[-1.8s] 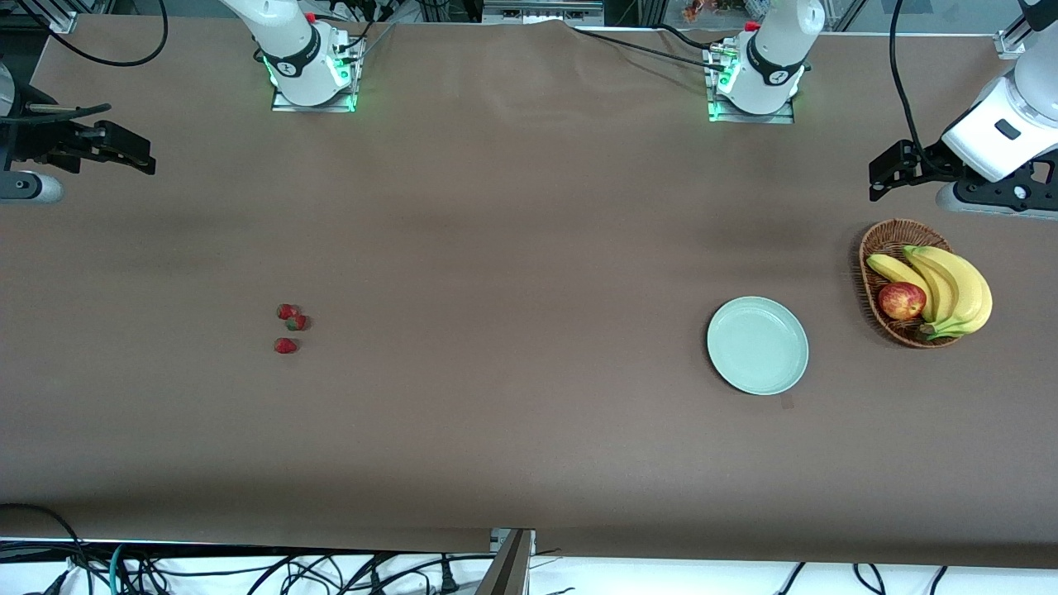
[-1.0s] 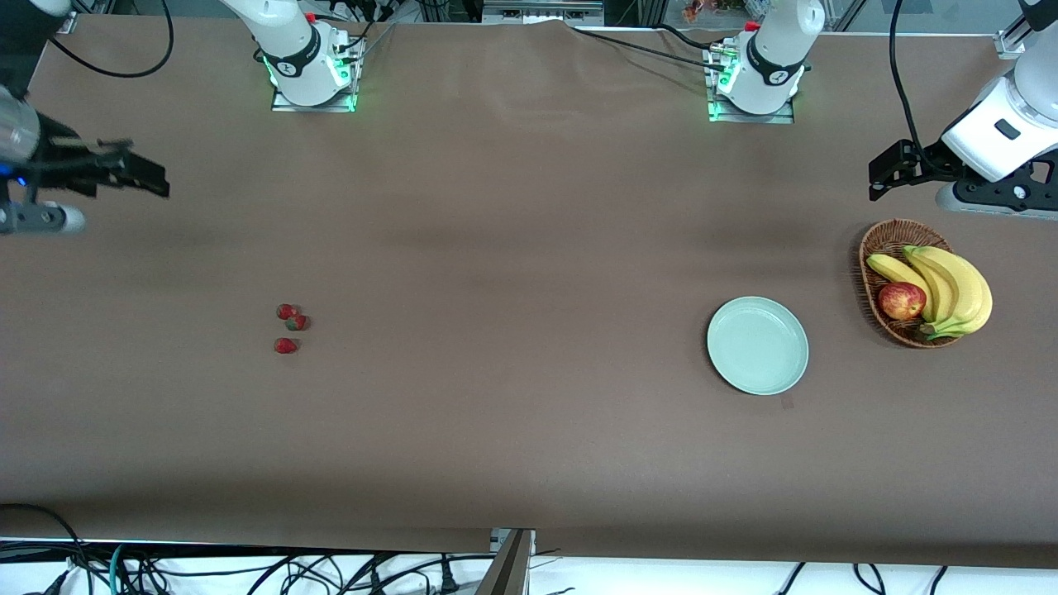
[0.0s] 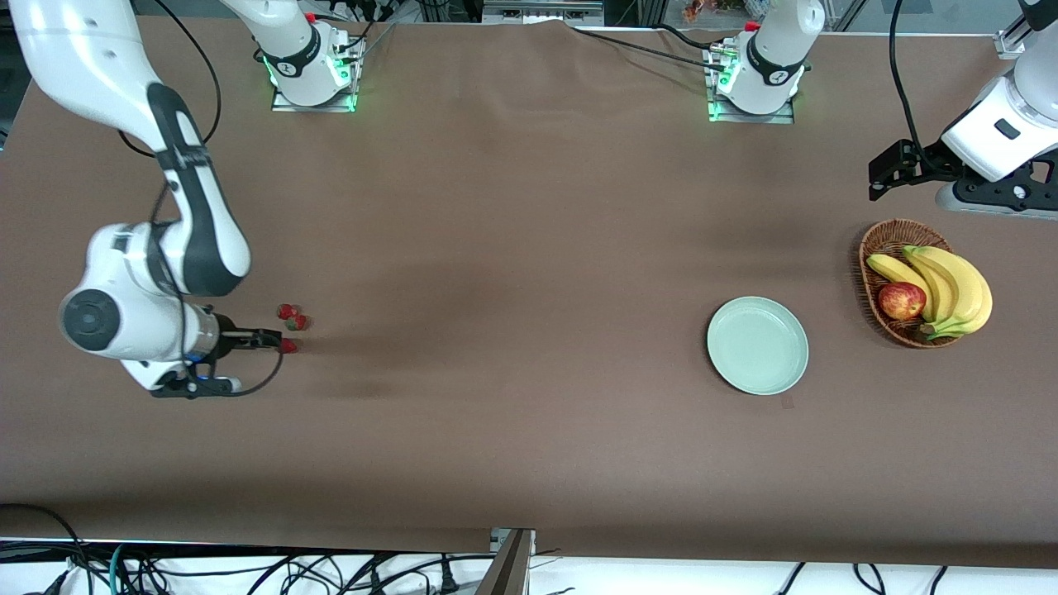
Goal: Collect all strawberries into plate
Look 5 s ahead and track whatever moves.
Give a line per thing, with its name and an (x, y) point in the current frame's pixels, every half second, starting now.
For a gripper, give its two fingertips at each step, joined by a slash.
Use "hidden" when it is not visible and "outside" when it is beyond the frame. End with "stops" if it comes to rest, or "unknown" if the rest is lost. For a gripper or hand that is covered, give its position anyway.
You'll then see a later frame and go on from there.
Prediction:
red strawberry: (284, 345) hidden hidden hidden hidden hidden hidden hidden hidden (600, 297) (600, 297)
robot's left gripper: (872, 197)/(940, 203) (872, 197)/(940, 203) (873, 196)/(941, 202) (874, 196)/(942, 202) (873, 195)/(941, 202) (873, 195)/(941, 202) (872, 195)/(940, 202) (869, 195)/(936, 202) (868, 195)/(935, 202) (862, 198)/(929, 205) (734, 258)/(784, 272)
robot's right gripper: (226, 343)/(273, 342) (248, 351)/(292, 350) (255, 354)/(298, 353) (269, 354)/(291, 353) (273, 354)/(289, 353) (293, 368)/(310, 366) (427, 345)/(443, 349) (559, 313)/(573, 318) (593, 300)/(609, 305) (544, 331)/(584, 343) (415, 361)/(463, 359)

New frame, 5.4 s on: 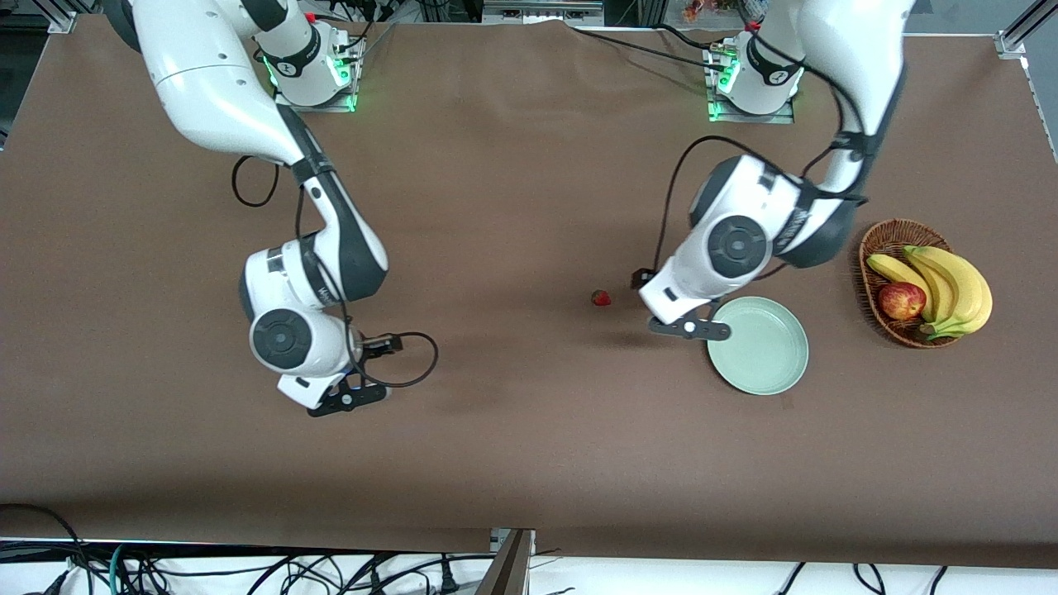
red strawberry: (600, 297) hidden hidden hidden hidden hidden hidden hidden hidden hidden (727, 322)
red strawberry: hidden (298, 322) hidden hidden (299, 322) hidden hidden hidden hidden (592, 301) hidden
robot's left gripper: (647, 288)/(695, 294) (589, 313)/(629, 302) (585, 308)/(622, 290) (589, 305)/(615, 291) (597, 303)/(610, 296) (658, 312)/(673, 307) (737, 331)/(753, 333) (741, 330)/(762, 335) (727, 326)/(772, 337) (686, 319)/(731, 324) (606, 314)/(645, 295)
robot's right gripper: (342, 362)/(389, 350) (278, 362)/(320, 343) (281, 344)/(320, 322) (275, 337)/(309, 316) (290, 332)/(303, 324) (358, 332)/(374, 328) (494, 315)/(509, 318) (575, 305)/(589, 309) (569, 310)/(602, 318) (462, 350)/(507, 353) (333, 350)/(379, 341)

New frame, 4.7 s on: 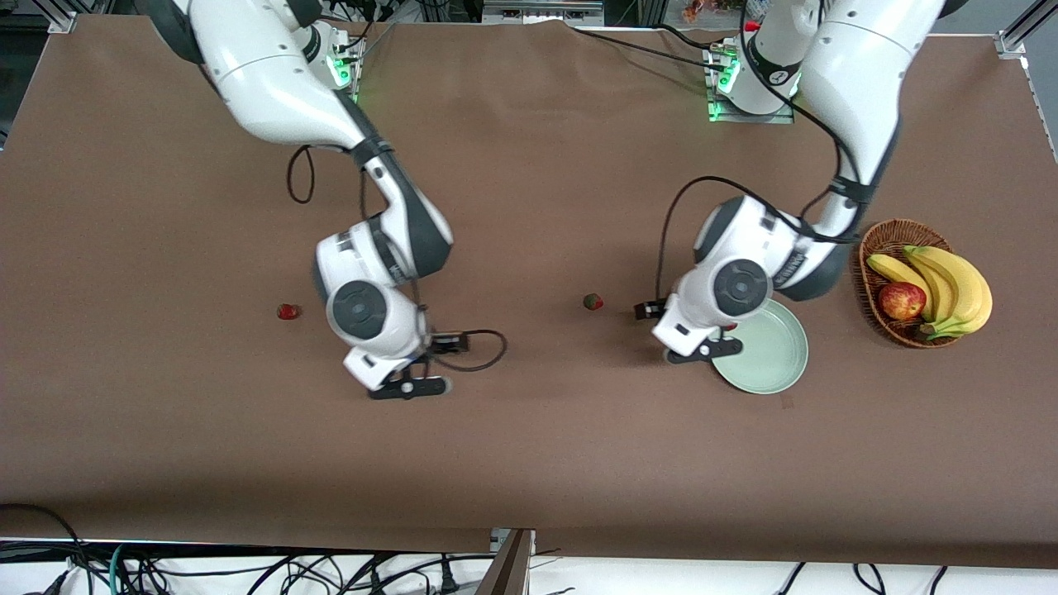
red strawberry: (592, 301) hidden hidden hidden hidden hidden hidden (724, 349) stops
red strawberry: (288, 311) hidden hidden hidden hidden hidden hidden (584, 306) stops
robot's left gripper: (645, 313)/(690, 305) (580, 315)/(613, 289) (577, 312)/(605, 289) (587, 306)/(598, 297) (639, 313)/(652, 305) (706, 323)/(722, 320) (751, 331)/(780, 332) (732, 327)/(777, 331) (702, 322)/(748, 327) (634, 311)/(679, 302) (575, 325)/(610, 302)
robot's right gripper: (405, 354)/(452, 350) (294, 345)/(338, 336) (269, 329)/(311, 318) (267, 318)/(307, 307) (279, 316)/(295, 311) (357, 321)/(374, 321) (502, 308)/(519, 313) (574, 302)/(590, 306) (533, 317)/(575, 326) (386, 331)/(436, 328) (253, 312)/(309, 308)

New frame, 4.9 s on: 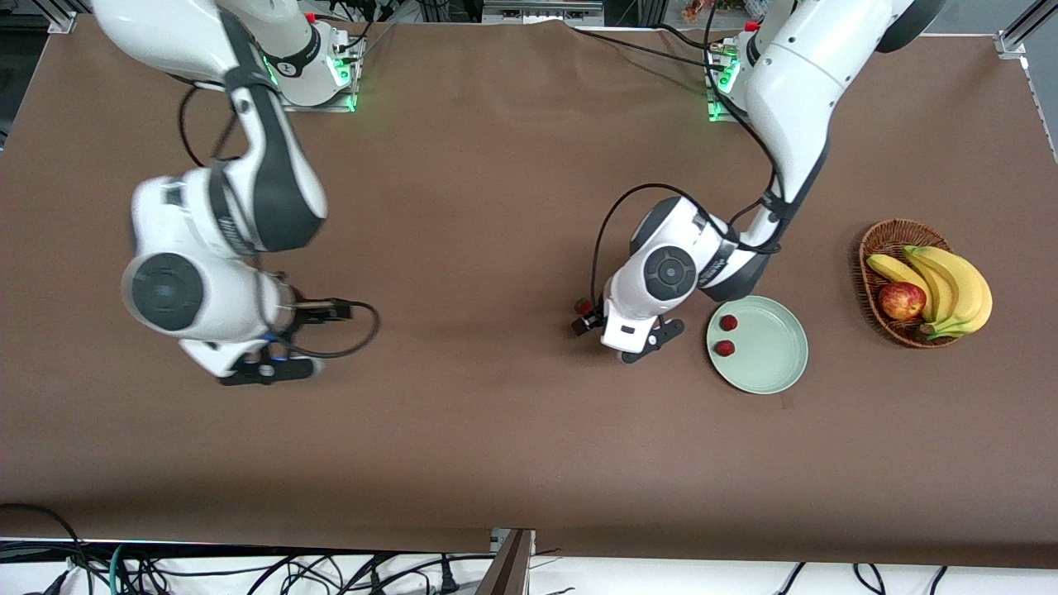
red strawberry: (584, 306) hidden hidden hidden hidden hidden hidden hidden (746, 311) stops
robot's left gripper: (584, 325)/(621, 303) (567, 319)/(601, 296) (575, 312)/(593, 300) (585, 312)/(597, 305) (642, 313)/(656, 308) (695, 322)/(711, 321) (748, 333)/(771, 337) (737, 331)/(784, 340) (795, 289)/(856, 298) (864, 237)/(938, 240) (870, 233)/(939, 237)
robot's right gripper: (287, 320)/(342, 316) (159, 248)/(221, 248) (86, 179)/(154, 183) (80, 158)/(150, 159) (93, 159)/(163, 158) (89, 167)/(159, 166) stops

